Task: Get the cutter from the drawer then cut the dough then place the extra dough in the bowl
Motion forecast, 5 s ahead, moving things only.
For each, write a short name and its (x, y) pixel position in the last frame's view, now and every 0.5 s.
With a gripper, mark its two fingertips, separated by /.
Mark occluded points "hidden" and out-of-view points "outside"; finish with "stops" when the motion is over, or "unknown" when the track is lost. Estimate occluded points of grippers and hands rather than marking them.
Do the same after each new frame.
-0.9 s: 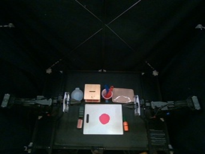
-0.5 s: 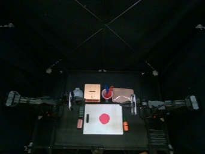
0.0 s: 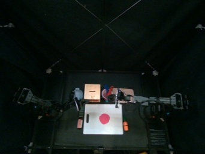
left gripper: (89, 100)/(89, 101) (93, 101)/(93, 102) (93, 103)/(93, 104) (92, 104)/(93, 104) (91, 102)/(92, 104) (91, 102)/(93, 103) (91, 101)/(94, 103) (91, 101)/(94, 103) (92, 101)/(94, 102) stops
right gripper: (107, 97)/(107, 96) (94, 94)/(94, 93) (92, 93)/(92, 92) stops

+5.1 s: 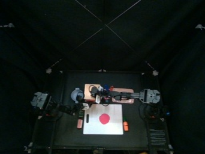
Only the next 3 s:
wooden drawer with red front: (92, 95) (92, 97) (92, 98) (92, 99) (92, 100) stops
left gripper: (92, 103)/(93, 104) (92, 104)/(93, 104) (92, 105)/(94, 106) (92, 107)/(94, 107) (92, 108)/(94, 108) stops

